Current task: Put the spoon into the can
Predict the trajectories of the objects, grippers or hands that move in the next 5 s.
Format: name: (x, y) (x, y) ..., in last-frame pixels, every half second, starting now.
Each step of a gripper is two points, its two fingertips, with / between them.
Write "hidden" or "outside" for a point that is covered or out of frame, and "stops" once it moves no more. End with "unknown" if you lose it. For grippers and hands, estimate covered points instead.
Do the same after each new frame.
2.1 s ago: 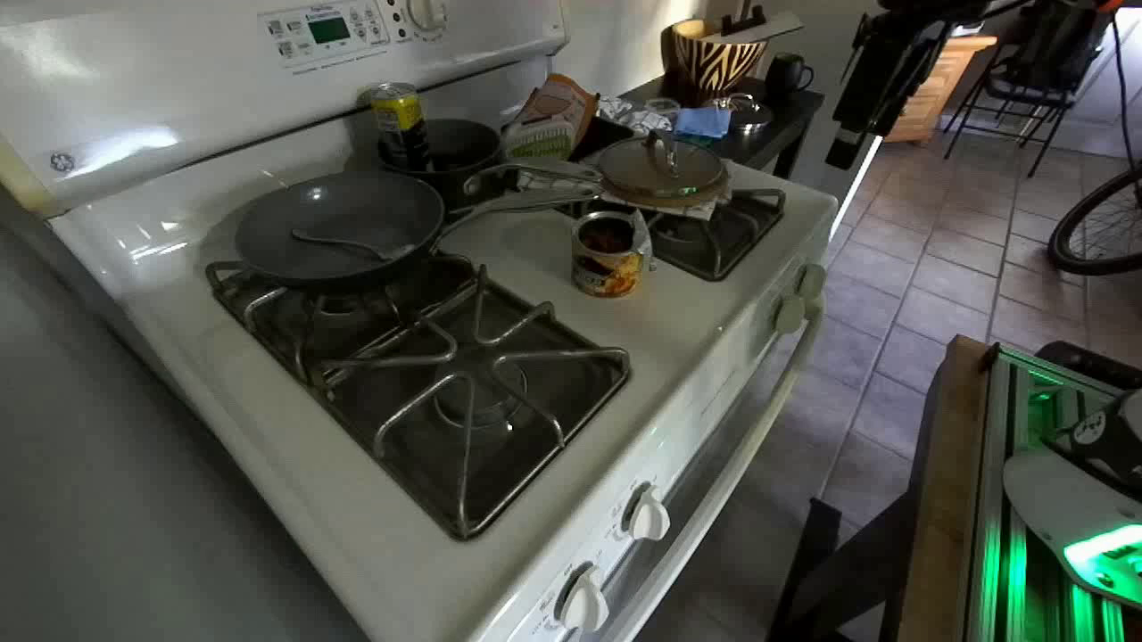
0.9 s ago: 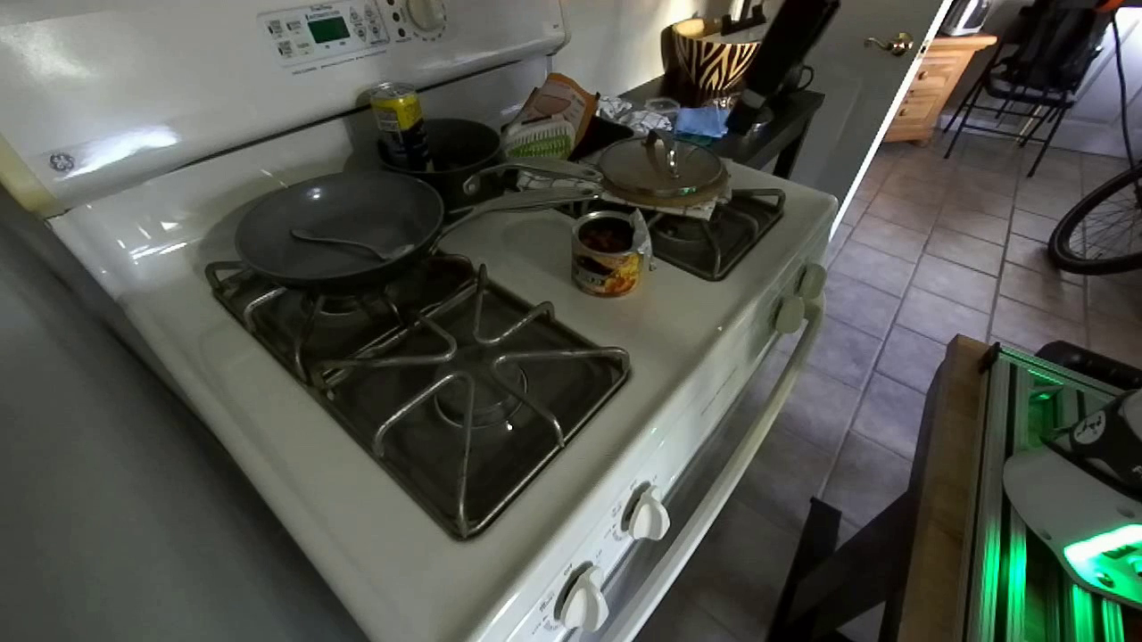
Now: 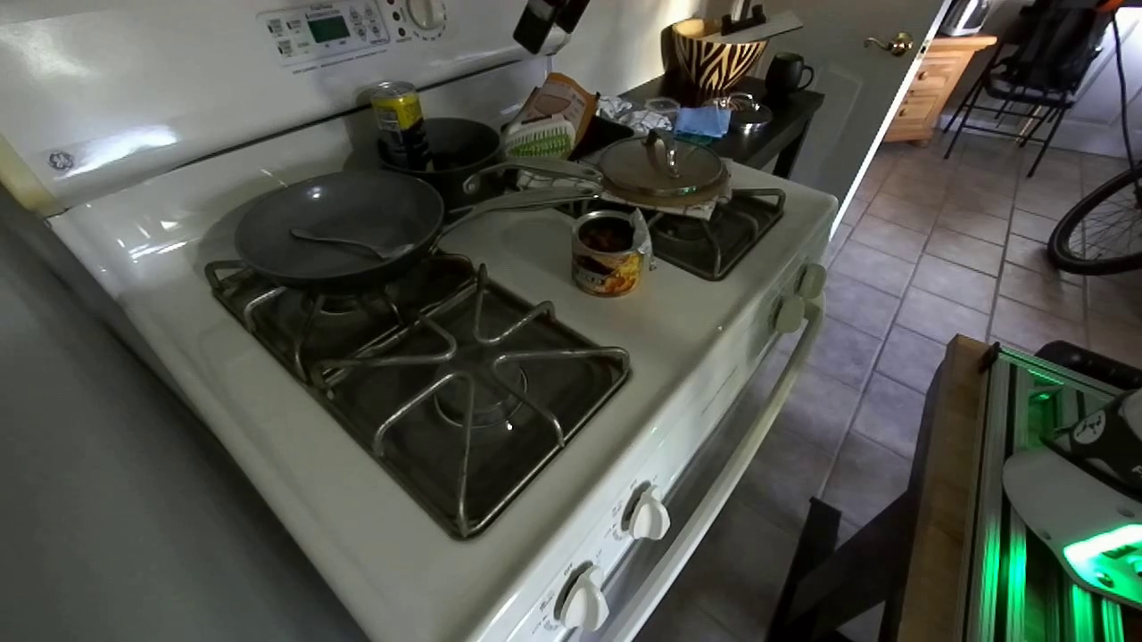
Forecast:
metal spoon: (353, 244) (353, 244) (353, 244) (353, 244) (353, 244) (353, 244) (353, 244) (352, 247) (334, 216) (300, 105) (357, 53)
gripper: (559, 29)/(527, 47) (550, 30)/(511, 44) (439, 112)/(386, 143) (376, 193)/(325, 230) (354, 218)/(324, 240) (354, 224)/(319, 252) (359, 241)/(334, 263) (350, 246)/(345, 251) (323, 221)/(319, 224) (278, 95)/(271, 97) (338, 30)/(329, 32)

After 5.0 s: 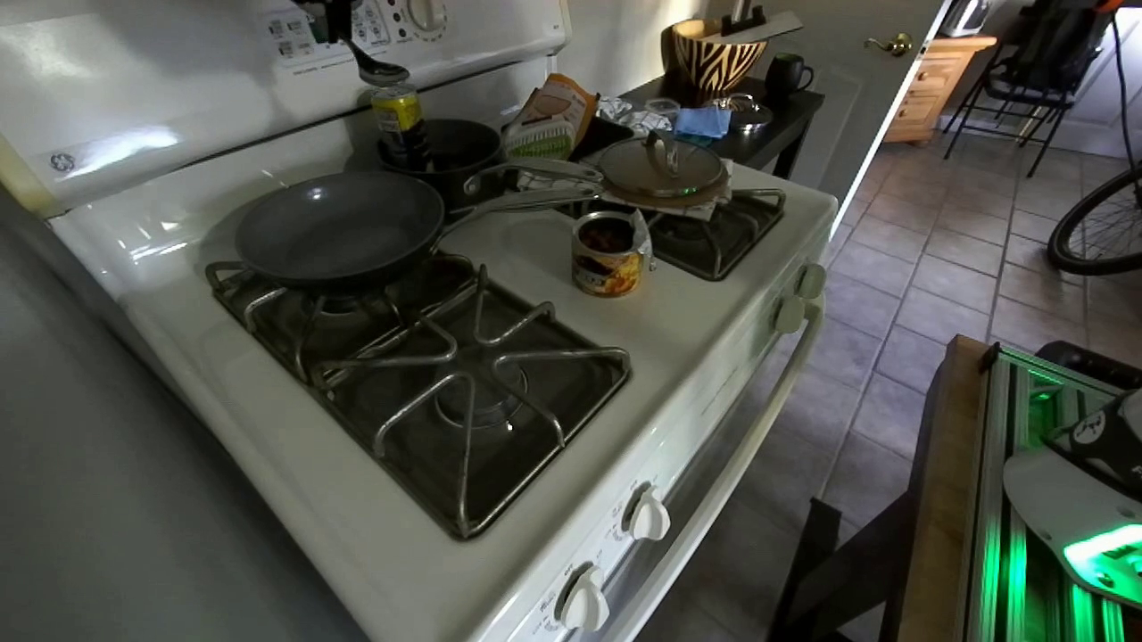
metal spoon: (357, 53) (416, 43) (538, 15) (686, 8) (754, 50) (771, 64) (776, 59) (770, 79) (764, 86) (753, 93) (729, 123)
gripper: (338, 30)/(329, 32) (406, 13)/(397, 14) outside outside (751, 47)/(744, 50) (757, 38)/(750, 42) (764, 34)/(756, 38) (750, 51)/(743, 55) (758, 67)/(751, 70) (756, 61)/(749, 64) (727, 92)/(720, 95)

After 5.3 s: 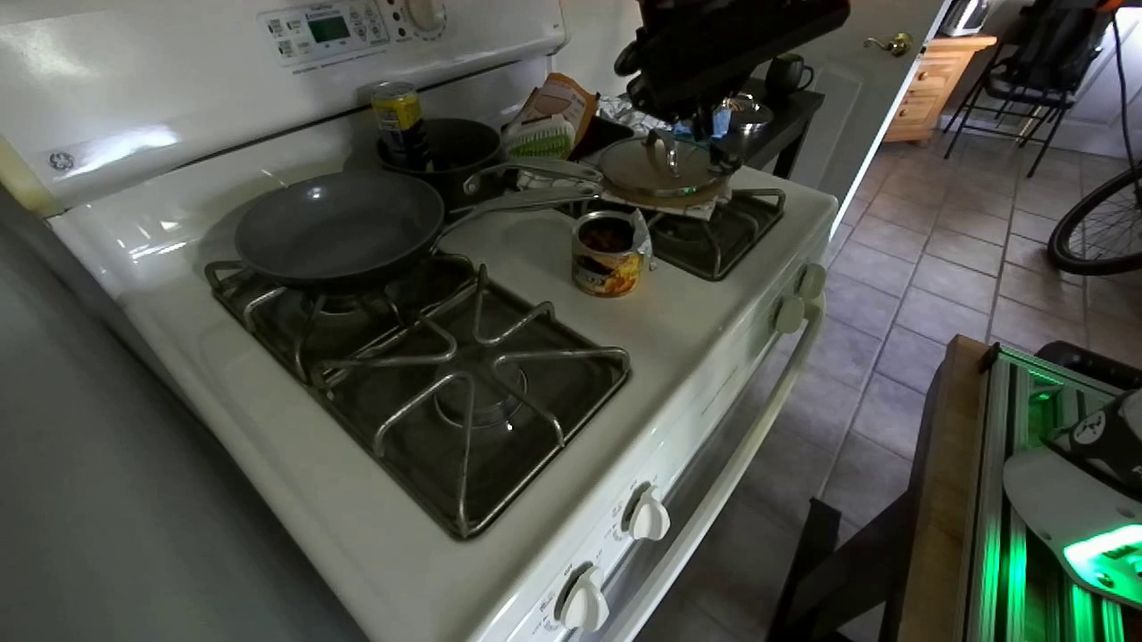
metal spoon: (714, 143) (633, 179) (583, 197) (585, 188) (607, 185) (622, 189) (619, 203) (619, 209) (616, 212) (614, 227) hidden
gripper: (705, 130)/(698, 133) (640, 172)/(634, 174) (584, 168)/(578, 169) (600, 140)/(595, 140) (632, 136)/(626, 137) (647, 157)/(640, 158) (640, 165)/(634, 166) (639, 171)/(633, 172) (636, 167)/(630, 167) (628, 177)/(622, 177) (628, 184)/(610, 187)

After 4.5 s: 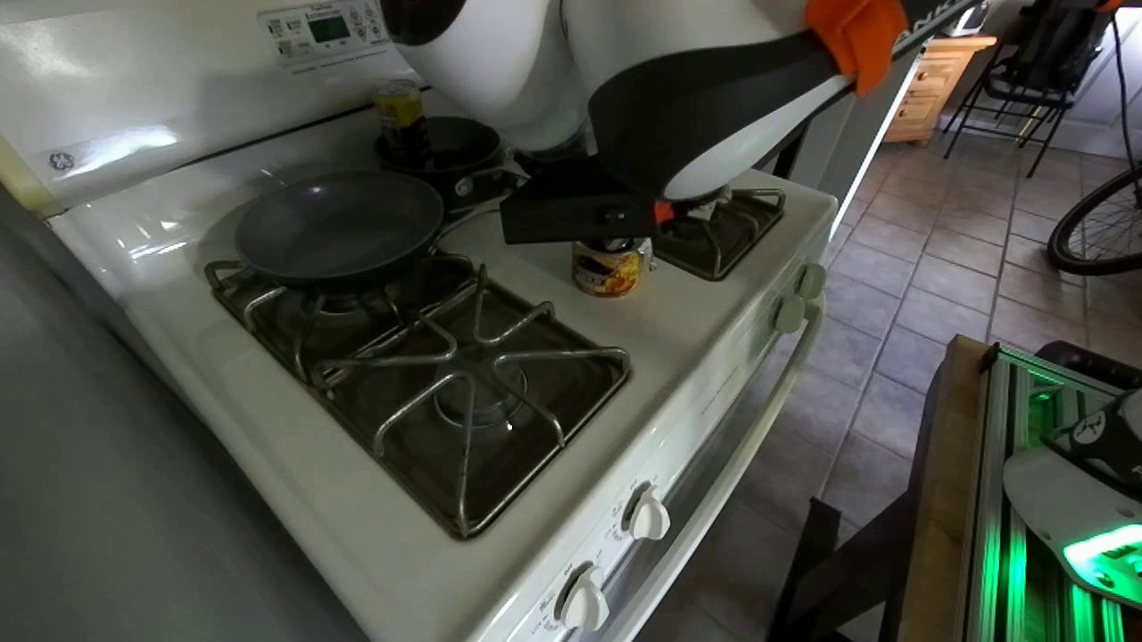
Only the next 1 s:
gripper: (628, 177)/(622, 178) (629, 184)/(609, 187) (651, 166)/(590, 176)

